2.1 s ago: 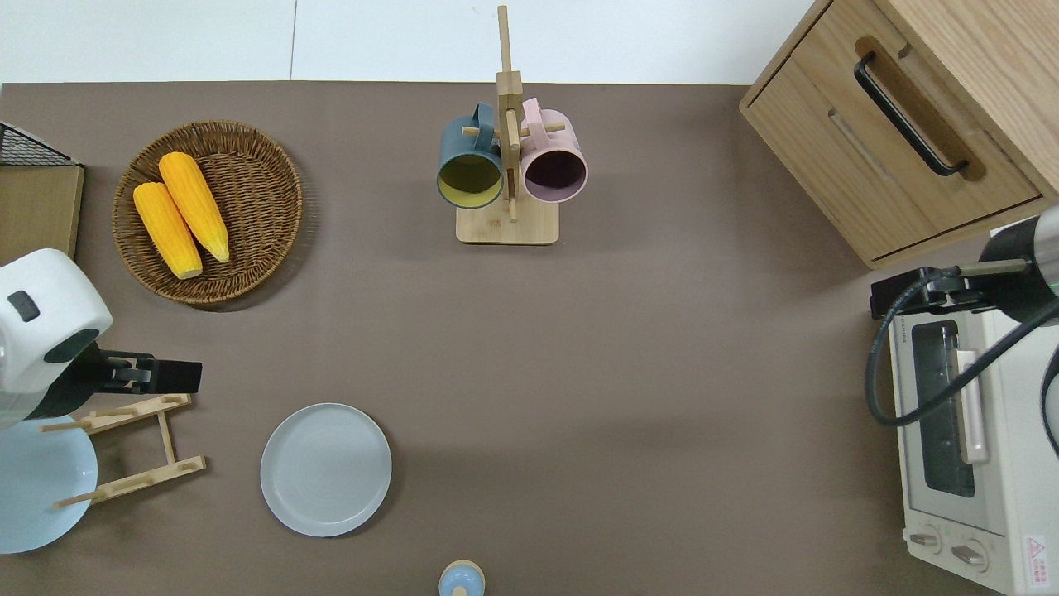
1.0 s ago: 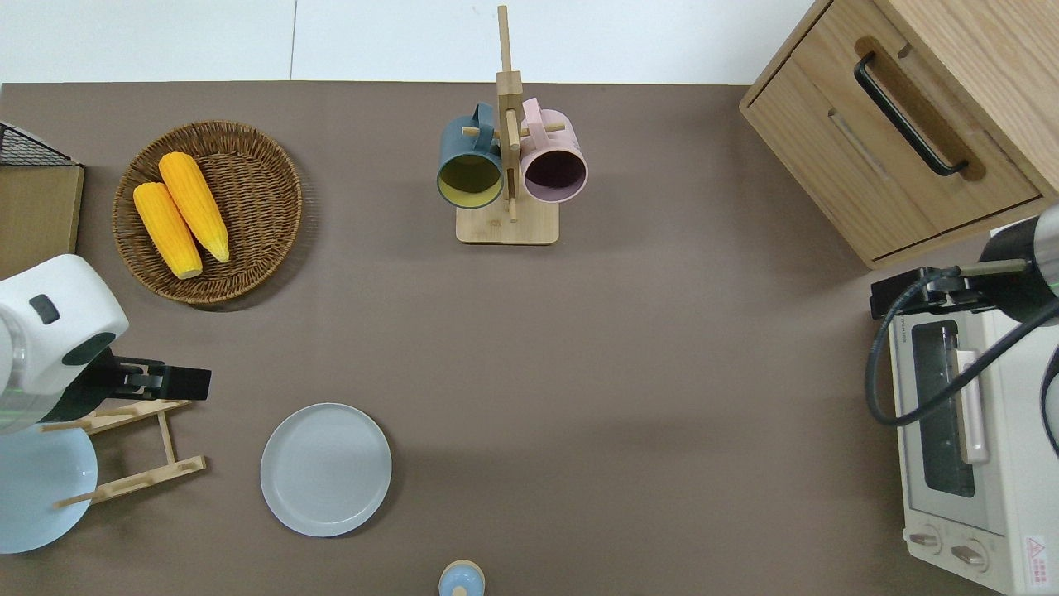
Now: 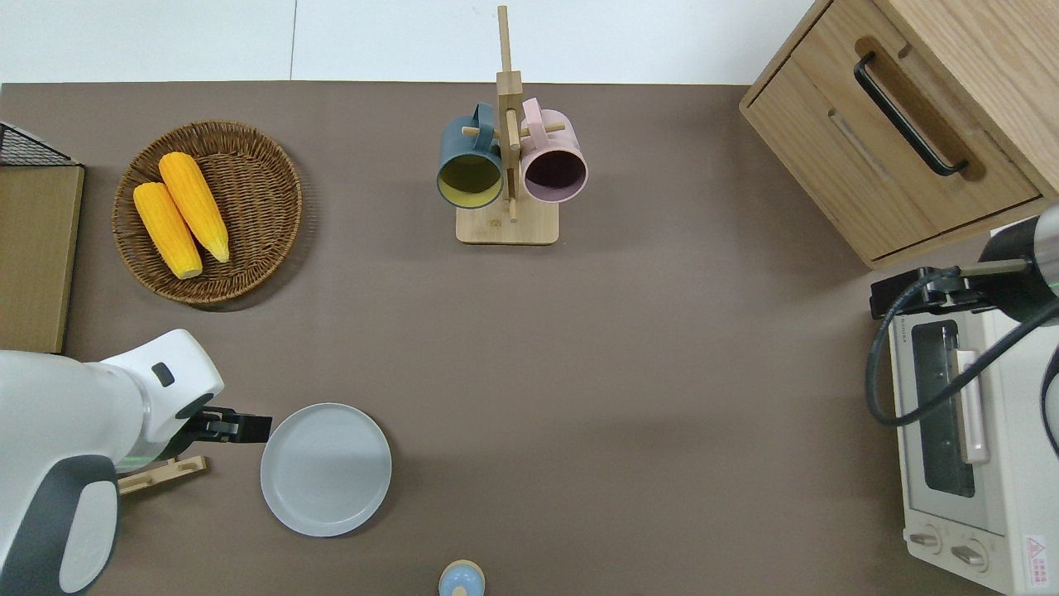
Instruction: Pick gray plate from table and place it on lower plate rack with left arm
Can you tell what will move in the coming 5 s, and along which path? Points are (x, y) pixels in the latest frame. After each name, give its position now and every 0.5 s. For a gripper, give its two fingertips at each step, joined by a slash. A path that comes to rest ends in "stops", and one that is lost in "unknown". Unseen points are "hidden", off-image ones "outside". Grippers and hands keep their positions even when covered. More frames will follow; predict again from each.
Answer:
gray plate: (326, 469) (326, 469) (326, 469) (326, 469) (326, 469) (326, 469) (335, 459) (345, 444) (346, 435) (332, 437) (307, 443)
robot's left gripper: (261, 427)/(187, 418) (286, 433)/(220, 425) (297, 438)/(234, 431) (309, 428)/(249, 421) (314, 425)/(256, 418) (316, 426)/(269, 420) (304, 422)/(291, 420) (299, 421)/(295, 420) (296, 420)/(295, 419) (284, 423)/(282, 423) (263, 429)/(263, 429)

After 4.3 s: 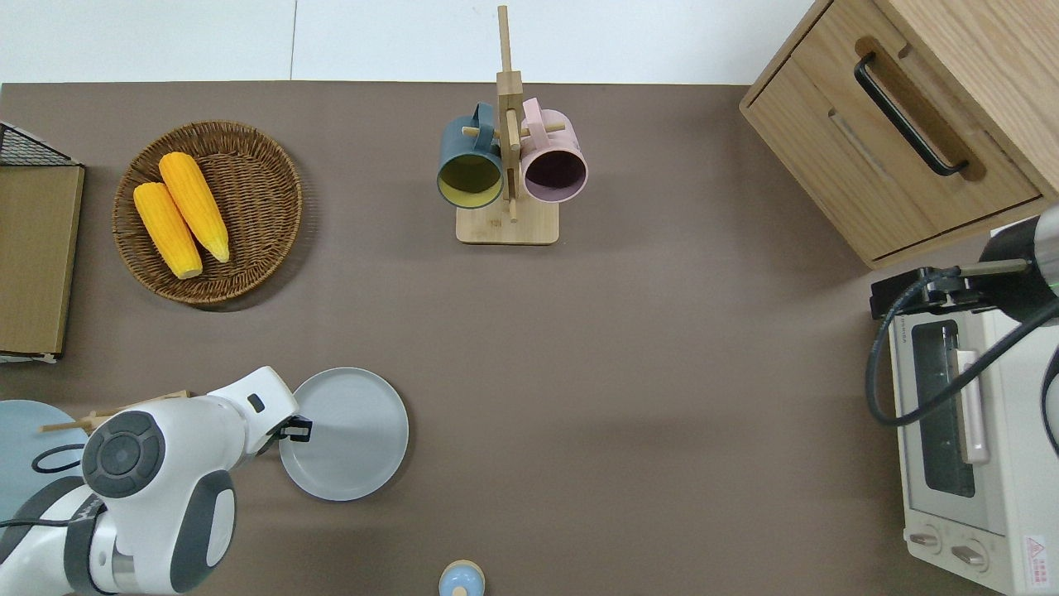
gray plate: (344, 434) (319, 440) (293, 446) (268, 452) (236, 449) (173, 443) (105, 438) (64, 425) (43, 412) (48, 411) (68, 429)
robot's left gripper: (292, 420)/(290, 419) (271, 426)/(271, 426) (252, 435)/(252, 435) (189, 442)/(189, 441) (153, 439)/(152, 439) (86, 431)/(85, 431) (4, 426)/(3, 426) outside outside outside outside

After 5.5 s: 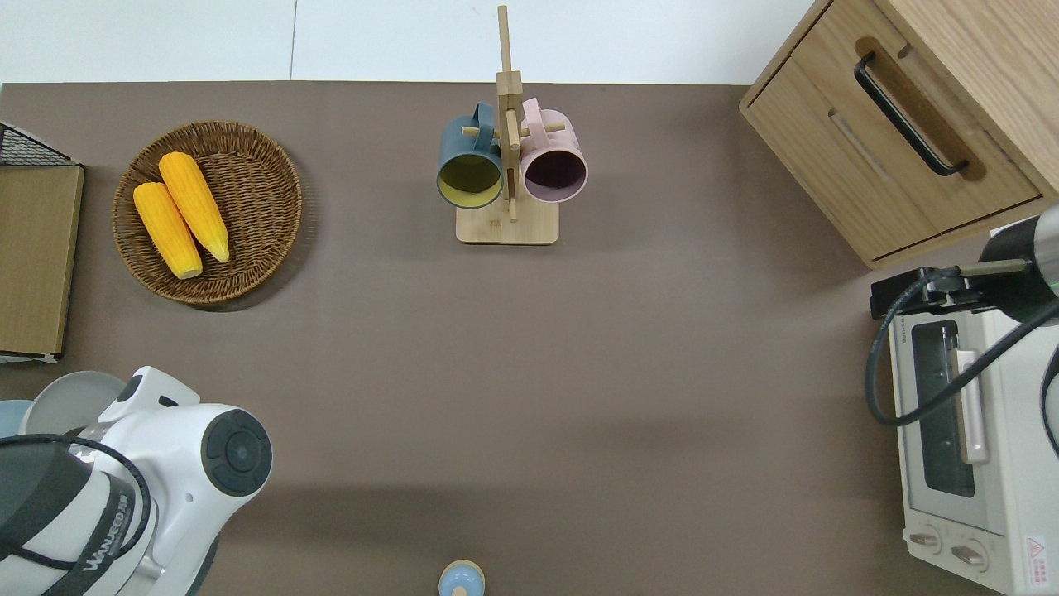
gray plate: (89, 442) (105, 448) (113, 451) stops
robot's left gripper: (21, 471)/(20, 471) (41, 480)/(41, 480) (52, 482)/(50, 483) (66, 477)/(44, 485) (103, 464)/(19, 496) (131, 435)/(44, 469) (185, 404)/(87, 429) (265, 378)/(170, 393) (269, 351)/(179, 348) (252, 342)/(160, 343) (225, 337)/(132, 342)

